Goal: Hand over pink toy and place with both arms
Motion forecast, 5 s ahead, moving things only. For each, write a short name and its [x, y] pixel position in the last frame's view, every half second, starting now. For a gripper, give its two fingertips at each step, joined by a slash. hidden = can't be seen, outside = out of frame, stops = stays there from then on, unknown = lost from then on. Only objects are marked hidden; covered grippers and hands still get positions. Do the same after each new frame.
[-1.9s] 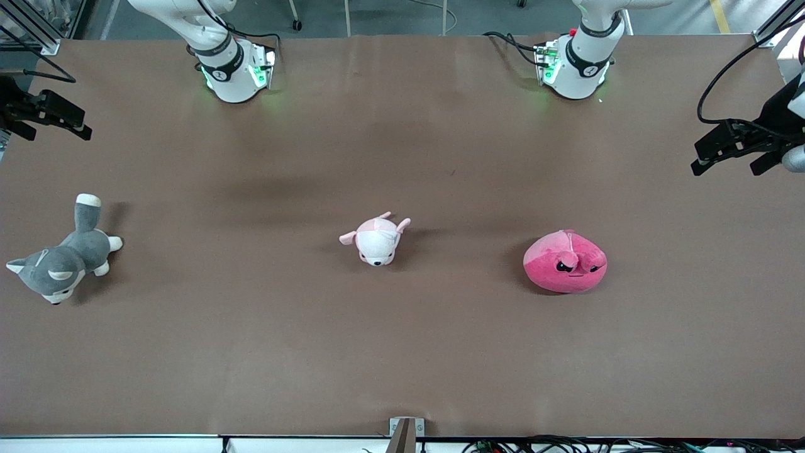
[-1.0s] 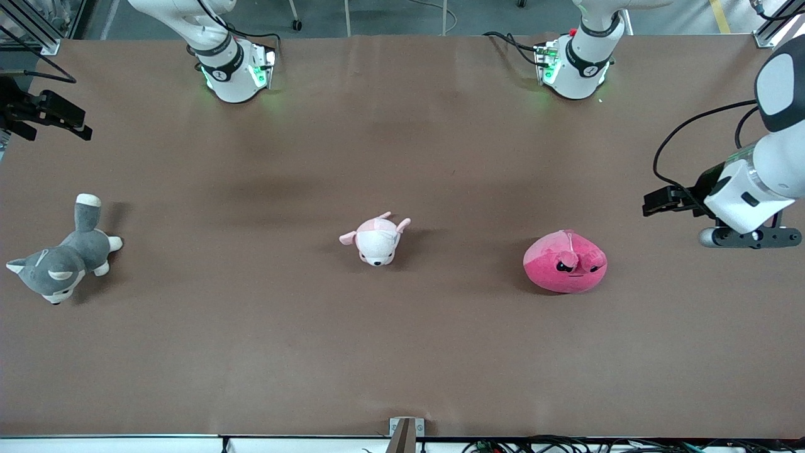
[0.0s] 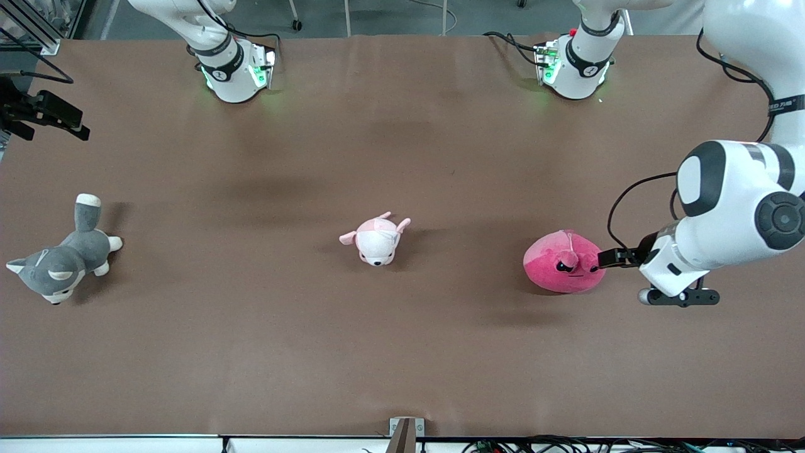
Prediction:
round bright pink plush toy: [565, 262] [565, 262] [566, 265] [568, 270] [552, 271] [467, 243] [408, 213] [359, 189] [339, 180] [337, 180] [330, 183]
robot's left gripper: [601, 265]/[641, 264] [578, 261]/[615, 260] [579, 261]/[612, 259] [587, 261]/[595, 261] [567, 260]/[573, 260] [482, 226]/[488, 226] [388, 185]/[394, 185] [350, 154]/[357, 155] [336, 155]/[342, 155] stops
robot's right gripper: [34, 135]/[86, 136] [33, 135]/[85, 136] [33, 135]/[84, 136] [28, 127]/[79, 128] [16, 160]/[64, 165] [43, 192]/[87, 195] [109, 188]/[141, 210] [214, 164]/[234, 201] [266, 144]/[279, 185] [298, 137]/[308, 178] [308, 150]/[312, 167]

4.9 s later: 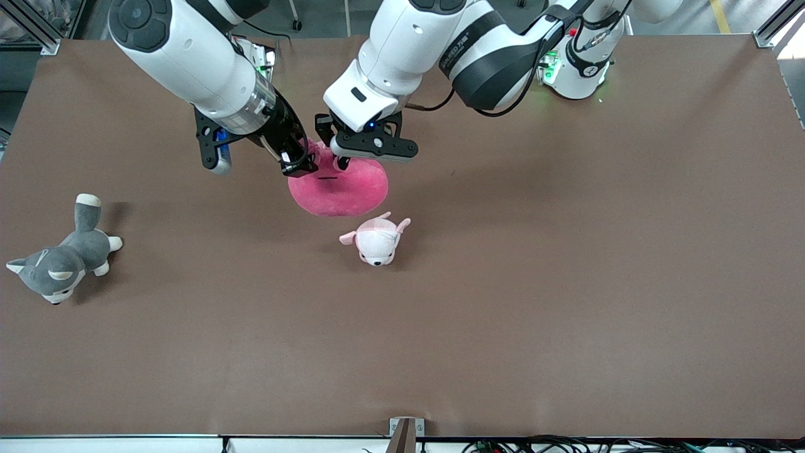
round bright pink plush toy: [337, 180] [301, 196] [266, 212] [230, 228] [215, 237] [211, 243] [214, 248] stops
robot's left gripper: [335, 155]/[342, 156] [334, 154]/[341, 155] [324, 152]/[348, 155] [363, 101]/[415, 107] [484, 72]/[540, 77] [597, 90]/[654, 97] [631, 126]/[688, 133] [655, 141]/[713, 145] [684, 148]/[743, 155] [706, 151]/[764, 158] [693, 168]/[747, 176]
robot's right gripper: [308, 146]/[314, 169] [301, 160]/[303, 167] [271, 174]/[274, 180] [203, 209]/[205, 213] [177, 233]/[179, 237] [185, 231]/[187, 235] [186, 228]/[193, 241] [132, 233]/[157, 255] [78, 250]/[120, 252] [47, 228]/[93, 228] [52, 219]/[98, 219]

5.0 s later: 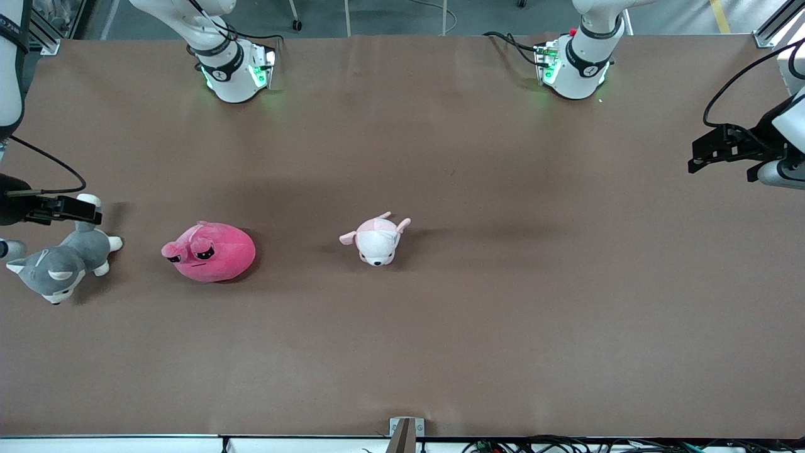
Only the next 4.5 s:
robot's left gripper: [693, 168]/[747, 176] [697, 166]/[753, 174] [698, 167]/[754, 174] [695, 166]/[751, 174] [698, 164]/[754, 171] [699, 152]/[756, 159] stops
robot's right gripper: [50, 220]/[97, 220] [54, 204]/[102, 202] [66, 189]/[113, 185] [60, 163]/[109, 159] [50, 147]/[101, 142] [44, 142]/[96, 138] stops

